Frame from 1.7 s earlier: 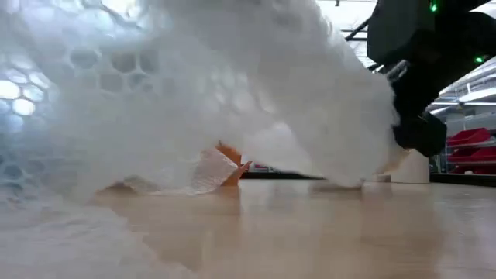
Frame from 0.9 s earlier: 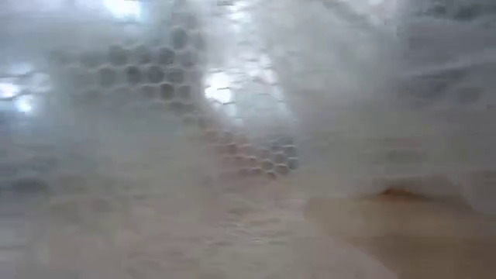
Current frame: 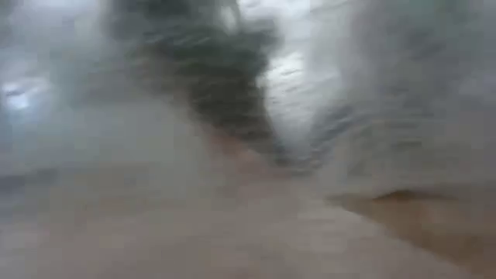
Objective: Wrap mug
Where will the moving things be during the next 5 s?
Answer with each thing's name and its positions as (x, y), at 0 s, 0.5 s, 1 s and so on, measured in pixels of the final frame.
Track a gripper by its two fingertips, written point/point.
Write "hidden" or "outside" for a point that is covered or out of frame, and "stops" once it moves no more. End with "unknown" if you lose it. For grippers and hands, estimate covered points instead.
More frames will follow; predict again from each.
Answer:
large-bubble wrap sheet: (244, 136) (247, 136) (248, 136) (248, 136) (248, 136) (248, 136) (248, 137) (248, 139) (258, 139) (298, 139) (293, 137)
yellow mug: hidden (376, 155) (376, 152) (378, 150) (378, 150) (378, 150) (375, 150) (370, 150) (357, 153) stops
left gripper: (275, 167)/(291, 163) (230, 183)/(252, 182) (219, 189)/(244, 189) (219, 190)/(244, 190) (227, 187)/(251, 186) (261, 173)/(280, 169) (270, 167)/(287, 163) (283, 160)/(302, 153) (275, 123)/(293, 115) (244, 71)/(256, 62) outside
right gripper: (310, 163)/(333, 167) (313, 163)/(333, 163) (314, 163)/(333, 163) (314, 163)/(333, 163) (314, 163)/(333, 163) (313, 162)/(333, 163) (311, 160)/(331, 163) (329, 153)/(347, 158) (342, 146)/(357, 154) (345, 143)/(360, 151) (345, 143)/(360, 151)

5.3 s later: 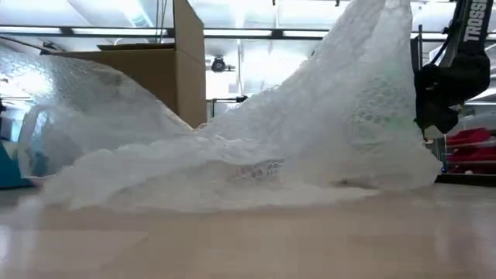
large-bubble wrap sheet: (291, 136) (291, 136) (306, 119) (322, 102) (334, 90) (329, 96) (351, 95) (370, 86) (365, 88) (343, 92) (315, 96)
left gripper: outside (258, 67)/(284, 13) outside outside outside outside outside outside (298, 139)/(306, 132) (288, 153)/(296, 145) (275, 170)/(283, 162)

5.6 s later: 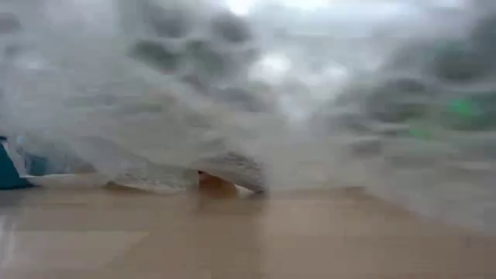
large-bubble wrap sheet: (283, 101) (256, 112) (248, 116) (248, 117) (248, 118) (248, 119) (248, 120) (248, 120) (248, 117) (248, 111) (248, 108)
left gripper: (260, 190)/(267, 182) (261, 139)/(273, 132) (279, 98)/(291, 91) (296, 87)/(306, 78) (311, 96)/(320, 86) (325, 105)/(333, 93) (325, 105)/(333, 93) (323, 109)/(331, 100) (316, 130)/(325, 122) (306, 159)/(318, 151) (288, 108)/(301, 98)
right gripper: (345, 139)/(360, 151) (345, 136)/(364, 151) (345, 136)/(364, 151) (345, 136)/(364, 150) (345, 136)/(364, 149) (345, 136)/(364, 147) (345, 136)/(364, 147) (345, 136)/(364, 147) (343, 136)/(363, 147) (341, 136)/(360, 147) (329, 137)/(344, 150)

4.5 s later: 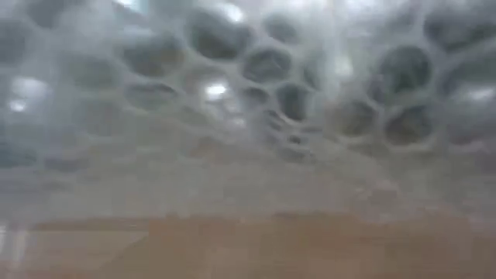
large-bubble wrap sheet: (248, 111) (248, 108) (251, 108) (256, 109) (257, 107) (263, 101) (263, 102) (263, 102) (263, 106) (263, 111) (262, 112)
yellow mug: (347, 145) hidden hidden (331, 146) (333, 150) (334, 153) (337, 150) (340, 148) (352, 146) (365, 144) (372, 143)
left gripper: (306, 159)/(318, 151) (288, 108)/(301, 98) (258, 103)/(274, 95) (251, 191)/(265, 188) (239, 187)/(250, 182) (239, 181)/(250, 173) (271, 134)/(282, 126) (304, 87)/(313, 79) (310, 86)/(319, 79) (310, 97)/(319, 91) (308, 102)/(317, 95)
right gripper: (341, 136)/(360, 147) (329, 137)/(344, 150) (328, 138)/(343, 152) (340, 136)/(355, 147) (348, 136)/(363, 149) (361, 135)/(376, 155) (362, 134)/(378, 153) (364, 132)/(379, 151) (375, 132)/(389, 151) (389, 132)/(401, 151) (395, 132)/(407, 151)

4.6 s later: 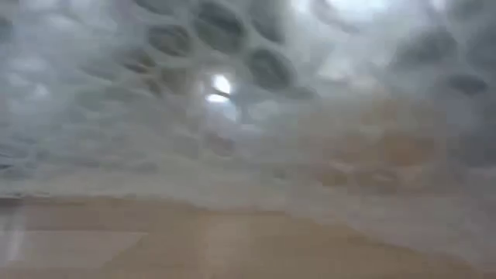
large-bubble wrap sheet: (263, 112) (261, 112) (259, 112) (256, 111) (253, 110) (250, 109) (248, 109) (287, 120) (326, 131) (354, 139) (341, 139)
left gripper: (310, 99)/(319, 93) (308, 103)/(317, 95) (302, 109)/(311, 101) (291, 120)/(301, 112) (280, 131)/(291, 123) (269, 107)/(281, 97) (260, 58)/(271, 47) (271, 84)/(281, 74) (282, 111)/(291, 102) (291, 131)/(298, 123) (291, 128)/(298, 120)

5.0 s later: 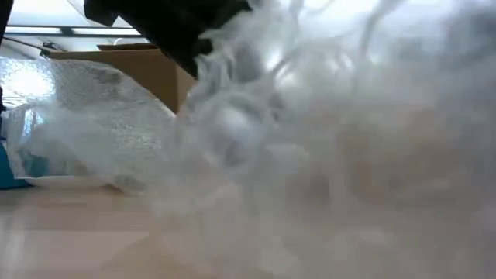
large-bubble wrap sheet: (341, 139) (351, 142) (372, 159) (406, 144) (424, 136) (410, 129) (398, 126) (397, 125) (401, 124) (404, 125) (407, 126)
yellow mug: (376, 147) (371, 145) (367, 139) (394, 136) (398, 135) (375, 134) (362, 134) (365, 134) (369, 135) (371, 136) (372, 137)
left gripper: (291, 128)/(298, 120) (298, 138)/(305, 130) (293, 164)/(296, 155) (337, 181)/(334, 173) (347, 188)/(347, 182) (312, 190)/(317, 186) (264, 146)/(267, 140) (287, 125)/(290, 118) (313, 121)/(318, 113) (317, 129)/(322, 121) (320, 135)/(325, 127)
right gripper: (395, 128)/(407, 151) (395, 128)/(407, 151) (395, 124)/(407, 143) (390, 119)/(407, 126) (380, 119)/(399, 119) (363, 120)/(383, 120) (354, 120)/(374, 120) (356, 120)/(375, 120) (361, 104)/(380, 103) (369, 64)/(386, 61) (389, 35)/(403, 31)

